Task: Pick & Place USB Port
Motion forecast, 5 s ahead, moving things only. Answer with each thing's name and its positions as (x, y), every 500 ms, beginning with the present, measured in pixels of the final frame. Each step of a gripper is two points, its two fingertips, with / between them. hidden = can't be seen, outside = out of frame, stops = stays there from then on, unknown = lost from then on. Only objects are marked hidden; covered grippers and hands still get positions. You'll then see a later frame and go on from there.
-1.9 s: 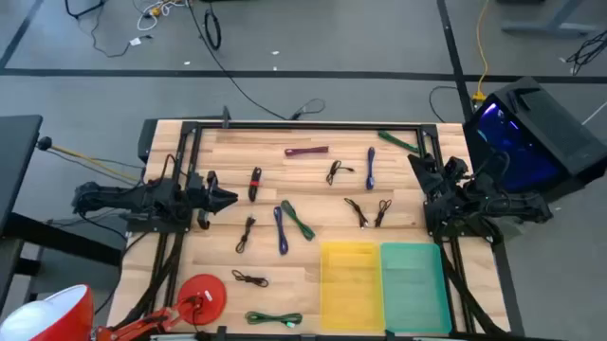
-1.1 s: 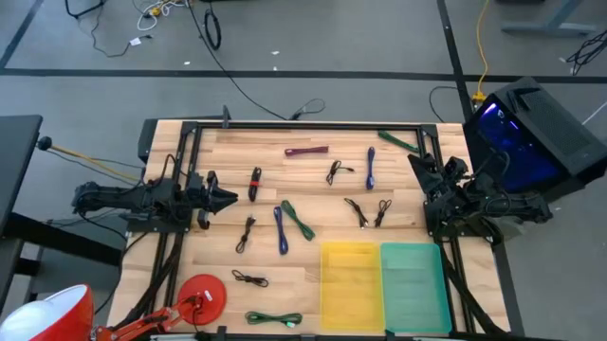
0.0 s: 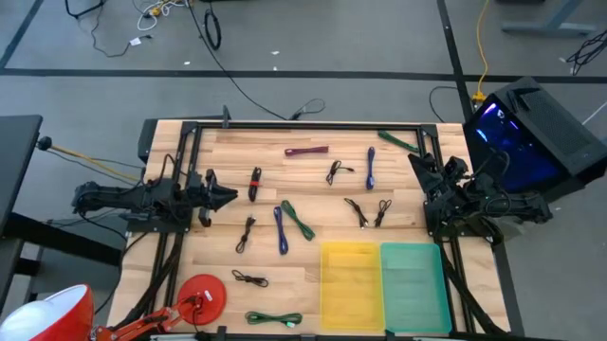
black cable with red strap: (255, 184) (255, 184) (255, 184) (255, 184) (255, 184) (260, 186) (284, 185) (303, 186) (306, 195) (319, 216) (331, 236)
robot's left gripper: (238, 192)/(238, 195) (224, 151)/(226, 153) (244, 163)/(246, 165) (249, 175)/(256, 182) (253, 180)/(260, 186) (266, 177)/(267, 179) (301, 174)/(302, 176) (311, 187)/(310, 190) (311, 190)/(311, 192) (310, 191)/(310, 196) (284, 183)/(285, 192)
robot's right gripper: (412, 164)/(408, 155) (422, 154)/(418, 146) (400, 163)/(397, 156) (397, 156)/(399, 150) (393, 163)/(394, 156) (392, 173)/(390, 164) (393, 178)/(388, 167) (331, 186)/(333, 172) (312, 185)/(315, 171) (312, 187)/(313, 186) (325, 205)/(325, 205)

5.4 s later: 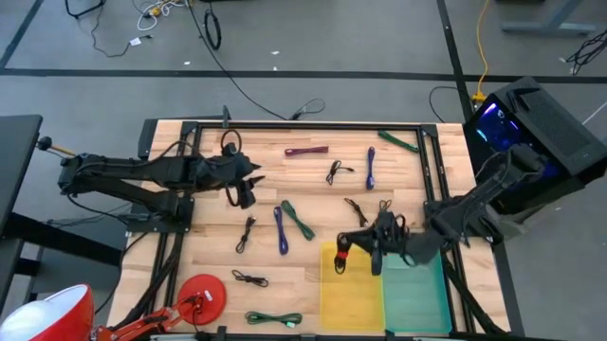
black cable with red strap: (341, 253) (342, 276) (340, 285) (336, 269) stops
black USB cable: (246, 234) (246, 234) (246, 234) (246, 234) (246, 234) (246, 234) (247, 233) (253, 229) (286, 217) (302, 221) (311, 229)
robot's left gripper: (260, 168)/(263, 177) (252, 172)/(255, 180) (249, 178)/(253, 186) (249, 178)/(253, 186) (243, 194)/(248, 200) (236, 227)/(241, 233) (240, 234)/(246, 240) (244, 231)/(245, 232) (291, 216)/(291, 217) (310, 228)/(310, 230) (318, 233)/(318, 235)
robot's right gripper: (346, 237)/(346, 237) (346, 261)/(346, 261) (344, 275)/(345, 272) (336, 271)/(340, 260) (325, 250)/(328, 238) (328, 242)/(329, 227) (328, 243)/(329, 228) (328, 243)/(329, 228) (327, 242)/(329, 228) (324, 236)/(326, 222) (318, 234)/(319, 219)

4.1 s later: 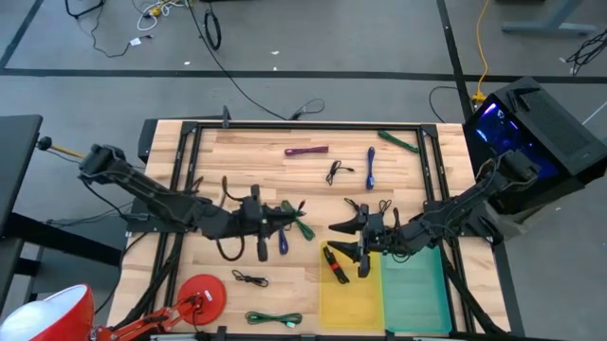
black USB cable: (294, 215) (304, 223) (313, 230) (317, 233) (317, 233) (324, 233) (338, 253) (353, 282) (348, 291) (331, 290) (331, 290)
robot's left gripper: (295, 216)/(296, 218) (314, 230)/(314, 232) (318, 233)/(318, 235) (318, 236)/(318, 238) (318, 235)/(318, 238) (318, 235)/(317, 241) (291, 216)/(292, 230) (270, 208)/(273, 220) (270, 206)/(273, 219) (270, 207)/(272, 219) (251, 255)/(250, 267)
robot's right gripper: (327, 241)/(328, 227) (322, 236)/(324, 222) (318, 234)/(319, 219) (318, 232)/(318, 231) (318, 231)/(318, 231) (325, 231)/(325, 231) (339, 253)/(339, 253) (355, 284)/(355, 284) (354, 293)/(354, 292) (351, 288)/(353, 278) (337, 258)/(337, 246)

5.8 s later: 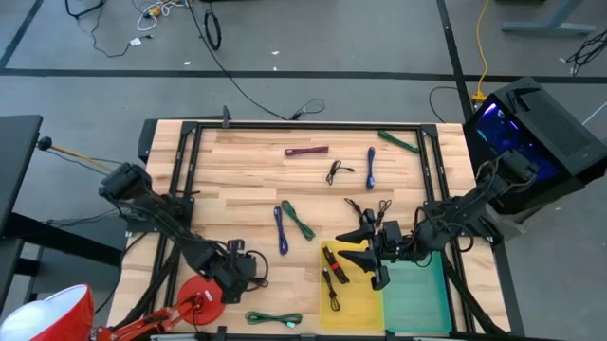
black USB cable: (250, 278) (249, 276) (263, 267) (286, 252) (318, 241) (329, 238) (334, 237) (339, 235) (348, 246) (351, 276) (351, 293)
robot's left gripper: (246, 270)/(245, 282) (245, 276)/(245, 277) (266, 254)/(266, 254) (292, 252)/(292, 252) (322, 243)/(322, 243) (331, 243)/(331, 243) (332, 240)/(332, 240) (330, 249)/(329, 254) (298, 234)/(297, 242) (278, 229)/(279, 237) (278, 227)/(279, 235)
robot's right gripper: (338, 252)/(336, 238) (338, 252)/(336, 238) (336, 253)/(335, 239) (333, 244)/(333, 231) (330, 244)/(330, 231) (329, 241)/(329, 228) (328, 239)/(328, 232) (330, 236)/(330, 236) (347, 247)/(347, 247) (351, 288)/(351, 288) (350, 298)/(351, 293)

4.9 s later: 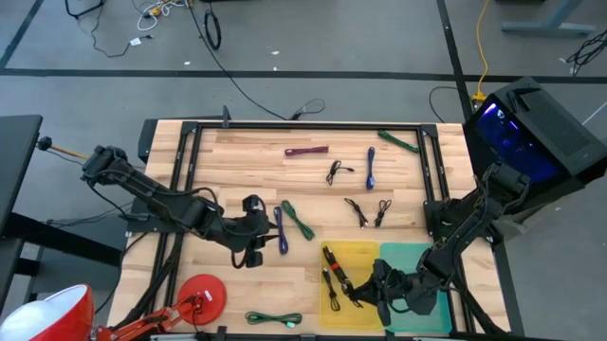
robot's left gripper: (278, 227)/(279, 235) (277, 227)/(277, 235) (267, 214)/(268, 221) (267, 214)/(268, 221) (267, 214)/(268, 221) (267, 214)/(267, 221) (264, 213)/(265, 220) (264, 217)/(264, 224) stops
robot's right gripper: (351, 297)/(351, 295) (347, 296)/(347, 285) (335, 232)/(338, 222) (329, 182)/(335, 175) (322, 165)/(326, 157) (327, 170)/(329, 163) (326, 178)/(332, 174) (319, 181)/(328, 178) (320, 181)/(331, 177) (320, 186)/(331, 182) (327, 184)/(328, 183)

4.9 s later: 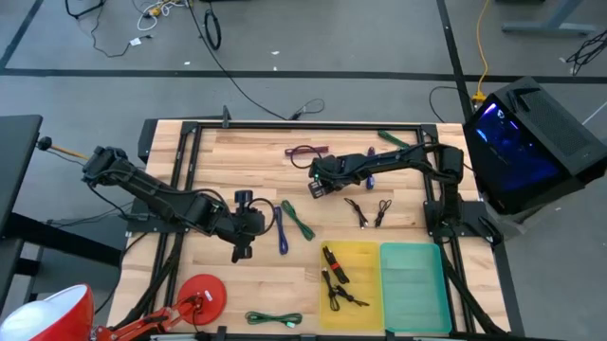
black USB cable: (341, 177) (341, 176) (340, 176) (340, 176) (340, 176) (341, 178) (341, 182) (341, 188) hidden hidden (365, 295)
robot's left gripper: (263, 221)/(263, 228) (263, 220)/(263, 227) (262, 221)/(262, 228) (262, 221)/(262, 228) (263, 219)/(263, 226) (263, 218)/(263, 225) (263, 215)/(263, 222) (263, 215)/(264, 222) (258, 216)/(259, 223) (254, 226)/(255, 233) (252, 230)/(254, 237)
robot's right gripper: (326, 184)/(331, 183) (328, 184)/(328, 184) (326, 178)/(326, 178) (324, 178)/(334, 170) (334, 180)/(340, 167) (334, 182)/(337, 169) (339, 184)/(340, 179) (339, 186)/(339, 186) (335, 237)/(335, 237) (343, 285)/(343, 285) (345, 290)/(345, 289)

